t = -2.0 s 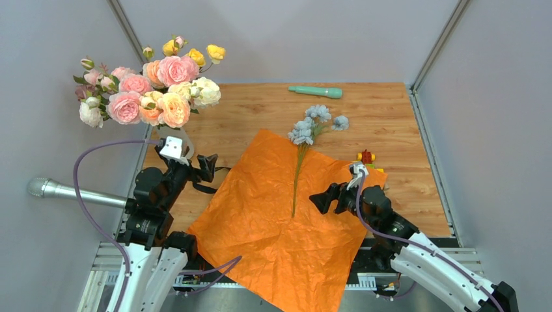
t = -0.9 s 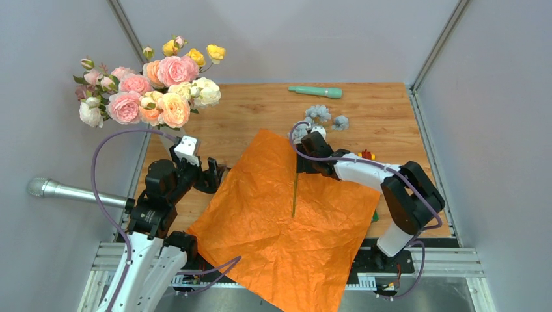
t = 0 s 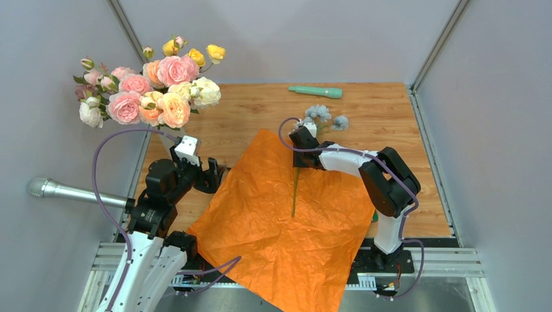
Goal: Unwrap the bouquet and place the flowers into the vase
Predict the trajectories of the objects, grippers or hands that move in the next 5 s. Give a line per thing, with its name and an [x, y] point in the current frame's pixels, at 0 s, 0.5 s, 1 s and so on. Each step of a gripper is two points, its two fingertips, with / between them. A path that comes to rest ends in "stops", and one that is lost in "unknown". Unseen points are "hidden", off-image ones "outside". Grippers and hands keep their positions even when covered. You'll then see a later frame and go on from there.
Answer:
blue flower stem: [311, 138] [302, 132] [300, 127] [290, 127] [267, 144] [253, 154] [253, 155] [249, 153] [243, 150] [234, 144] [229, 131]
robot's left gripper: [202, 158]/[225, 166] [203, 159]/[226, 166] [215, 162]/[235, 169] [244, 172]/[259, 178] [263, 172]/[276, 178] [262, 173]/[269, 175] [264, 176]/[264, 176] [263, 176]/[263, 176] [258, 174]/[258, 174] [244, 167]/[244, 167] [227, 157]/[227, 157]
robot's right gripper: [297, 161]/[303, 161] [300, 161]/[301, 162] [301, 157]/[302, 158] [292, 164]/[293, 164] [274, 186]/[275, 185] [263, 197]/[263, 196] [257, 199]/[258, 198] [257, 199]/[260, 196] [257, 199]/[271, 186] [268, 198]/[286, 183] [288, 190]/[308, 179]

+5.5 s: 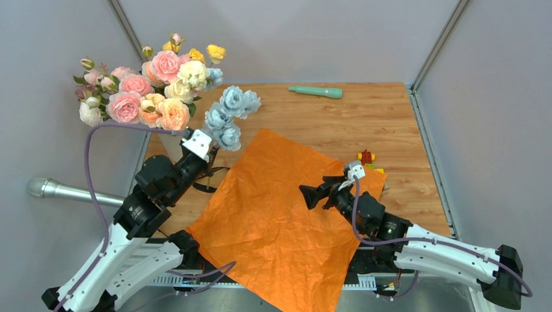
blue flower stem: [226, 118] [214, 86] [201, 70] [190, 60] [178, 51] [171, 57] [169, 63] [167, 68] [165, 72] stops
robot's left gripper: [222, 139]/[222, 139] [214, 112]/[214, 112] [196, 95]/[196, 95] [182, 74]/[182, 74] [173, 64]/[173, 64] [170, 72]/[170, 72] [170, 82]/[170, 82] [171, 89]/[171, 89] [174, 95]/[174, 95] [170, 96]/[170, 96] [169, 96]/[169, 96]
robot's right gripper: [301, 186]/[323, 177] [308, 186]/[329, 177] [315, 189]/[335, 180] [319, 190]/[340, 182] [320, 192]/[341, 184] [320, 193]/[342, 185] stops

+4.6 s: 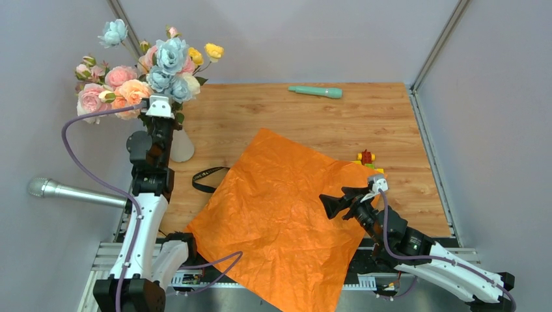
blue flower stem: [164, 73] [165, 75] [174, 83] [171, 90] [167, 105] [168, 113] [171, 110] [177, 98] [179, 100] stops
pink, peach and yellow rose bunch: [142, 84] [142, 84] [142, 84] [144, 86] [148, 91] [148, 95] [148, 94] [147, 88] stops
robot's left gripper: [170, 96]/[170, 96] [169, 97]/[171, 97] [168, 106]/[186, 108] [168, 115]/[196, 118] [169, 131]/[197, 133] [169, 140]/[197, 142] [163, 134]/[192, 134] [154, 130]/[184, 129] [144, 145]/[176, 143] [152, 170]/[181, 165] [159, 171]/[186, 166]
robot's right gripper: [321, 196]/[342, 188] [321, 196]/[343, 189] [324, 196]/[345, 188] [327, 194]/[350, 186] [330, 190]/[356, 184] [338, 184]/[364, 184] [335, 185]/[360, 184] [333, 185]/[359, 183] [340, 175]/[367, 175] [353, 170]/[380, 173] [353, 170]/[380, 173]

